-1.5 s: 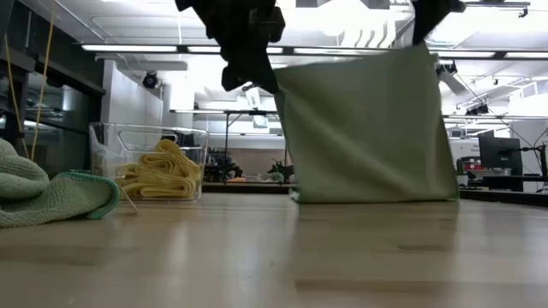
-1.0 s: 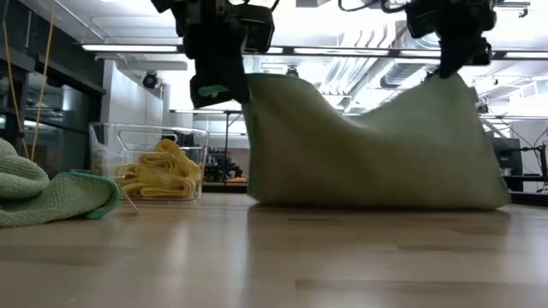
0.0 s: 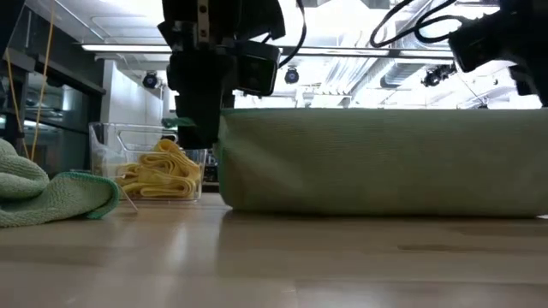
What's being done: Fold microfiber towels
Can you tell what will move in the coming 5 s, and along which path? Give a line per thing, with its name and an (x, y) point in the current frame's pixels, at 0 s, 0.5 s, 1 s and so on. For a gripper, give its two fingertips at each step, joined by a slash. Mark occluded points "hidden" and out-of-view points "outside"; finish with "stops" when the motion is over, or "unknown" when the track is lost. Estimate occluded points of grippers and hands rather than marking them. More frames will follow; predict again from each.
green microfiber towel: (387, 162) (389, 165) (391, 168) (391, 173) (389, 181) (387, 188) (386, 195) (387, 201) stops
robot's left gripper: (211, 137)/(211, 137) (191, 102)/(191, 102) (242, 105)/(242, 105) (256, 150)/(256, 150) (259, 157)/(259, 157) (261, 179)/(261, 179) (268, 176)/(268, 177) (249, 180)/(251, 183) (276, 139)/(284, 132) (279, 186)/(288, 183) (267, 202)/(274, 201)
robot's right gripper: outside outside outside (493, 131)/(493, 131) (475, 148)/(475, 148) (464, 165)/(464, 165) (460, 178)/(460, 178) (455, 175)/(462, 169) (473, 170)/(489, 170) (480, 176)/(505, 184) (474, 190)/(501, 199)

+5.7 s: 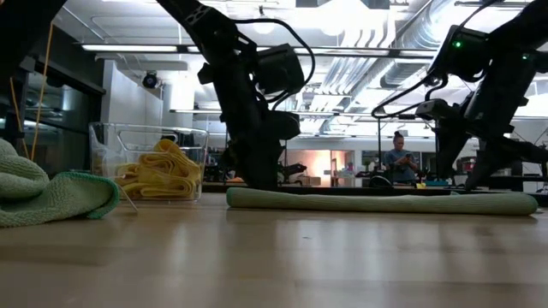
green microfiber towel: (381, 202) (373, 202) (373, 202) (373, 202) (373, 202) (373, 202) (373, 202) (373, 202) (373, 202) (371, 202) (368, 202)
clear plastic bin: (149, 163) (149, 163) (137, 163) (125, 163) (114, 163) (107, 163) stops
folded yellow towels: (159, 173) (159, 173) (153, 173) (146, 172) (138, 172) (134, 171) stops
robot's left gripper: (266, 202)/(272, 201) (262, 188)/(267, 187) (214, 177)/(214, 176) (192, 175)/(190, 176) (188, 176)/(187, 176) (248, 150)/(248, 148) (289, 148)/(289, 143) (283, 167)/(283, 164) (282, 172)/(282, 172) (284, 190)/(281, 194) (267, 198)/(265, 200)
robot's right gripper: (440, 179)/(465, 190) (438, 178)/(463, 189) (437, 177)/(462, 189) (437, 177)/(461, 188) (437, 177)/(462, 189) (437, 177)/(462, 189) (429, 171)/(453, 185) (434, 163)/(457, 175) (471, 193)/(498, 196) (468, 185)/(489, 189) (459, 180)/(485, 186)

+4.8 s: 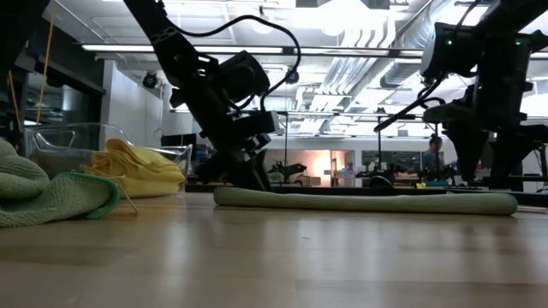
green microfiber towel: (366, 202) (371, 202) (378, 203) stops
robot's left gripper: (270, 196)/(266, 201) (271, 207)/(271, 208) (274, 192)/(273, 194) (256, 166)/(255, 166) (208, 190)/(206, 186) (209, 203)/(204, 201) (212, 203)/(208, 203) (211, 174)/(208, 173) (246, 130)/(241, 124) (249, 156)/(241, 153) (247, 158)/(234, 157)
robot's right gripper: (467, 182)/(494, 187) (474, 183)/(501, 188) (478, 183)/(505, 188) (478, 183)/(505, 188) (468, 181)/(495, 187) (485, 183)/(507, 188) (494, 184)/(518, 189) (481, 172)/(496, 179) (455, 141)/(456, 157) (515, 161)/(492, 172) (520, 168)/(499, 178)

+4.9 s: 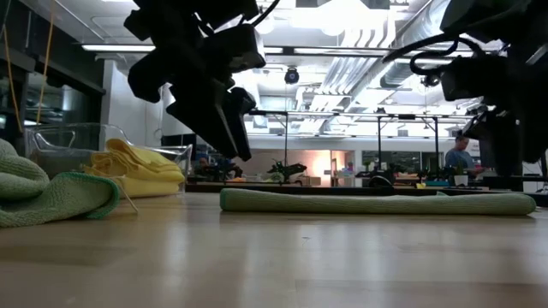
green microfiber towel: (378, 203) (378, 203) (380, 204) (380, 204) (375, 204) (374, 204) (373, 204) (361, 204) (337, 188) (336, 181) (338, 184)
robot's left gripper: (247, 158)/(235, 157) (234, 162)/(215, 168) (237, 191)/(223, 197) (228, 213)/(216, 220) (213, 220)/(209, 222) (209, 222)/(209, 222) (207, 222)/(207, 222) (195, 220)/(195, 220) (183, 163)/(183, 162) (216, 164)/(216, 164) (221, 165)/(221, 165)
robot's right gripper: (530, 164)/(506, 176) (503, 174)/(485, 181) (530, 208)/(511, 210) (520, 191)/(500, 197) (476, 170)/(456, 174) (471, 175)/(450, 175) (533, 223)/(498, 216) (515, 222)/(507, 220) (486, 175)/(486, 175) (437, 158)/(437, 158) (438, 163)/(438, 163)

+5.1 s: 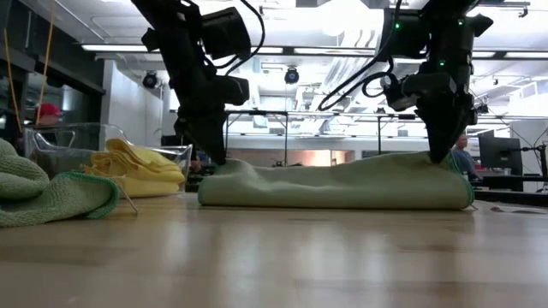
green microfiber towel: (338, 185) (341, 189) (338, 195) (337, 197) (337, 197) (337, 197) (337, 197) (337, 197) (333, 196) (401, 184) (390, 184)
robot's left gripper: (222, 165)/(222, 165) (221, 165)/(223, 164) (218, 165)/(223, 165) (256, 158)/(261, 151) (237, 174)/(235, 174) (206, 172)/(206, 172) (201, 209)/(201, 209) (201, 210)/(201, 210) (203, 209)/(203, 209) (254, 185)/(254, 185) (275, 208)/(275, 208)
robot's right gripper: (437, 163)/(437, 163) (433, 163)/(433, 163) (426, 163)/(433, 162) (452, 171)/(464, 176) (453, 168)/(474, 179) (455, 176)/(478, 188) (456, 179)/(479, 190) (428, 196)/(451, 207) (409, 195)/(427, 205) (468, 164)/(469, 164) (426, 136)/(427, 136)

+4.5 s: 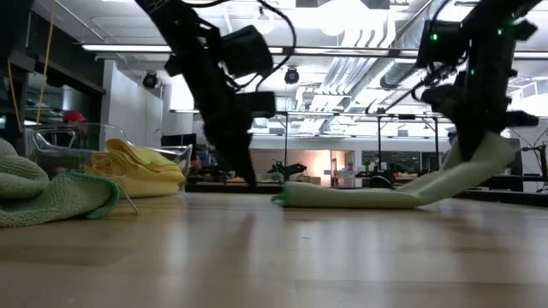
green microfiber towel: (401, 184) (390, 184) (378, 185) (368, 186) (355, 186) (349, 186) (349, 186) (348, 188) (343, 190) (339, 191) (337, 192)
robot's left gripper: (254, 185)/(254, 185) (275, 208)/(275, 208) (290, 201)/(290, 201) (295, 197)/(295, 197) (296, 196)/(296, 196) (276, 182)/(276, 182) (304, 120)/(304, 120) (301, 123)/(301, 123) (316, 113)/(316, 113) (343, 169)/(343, 169) (315, 199)/(315, 199)
robot's right gripper: (468, 164)/(469, 164) (426, 136)/(427, 136) (375, 153)/(375, 153) (359, 177)/(362, 180) (317, 142)/(332, 157) (342, 99)/(356, 117) (342, 153)/(344, 155) (318, 186)/(318, 186) (353, 136)/(353, 136) (382, 154)/(383, 154) (397, 184)/(397, 185)

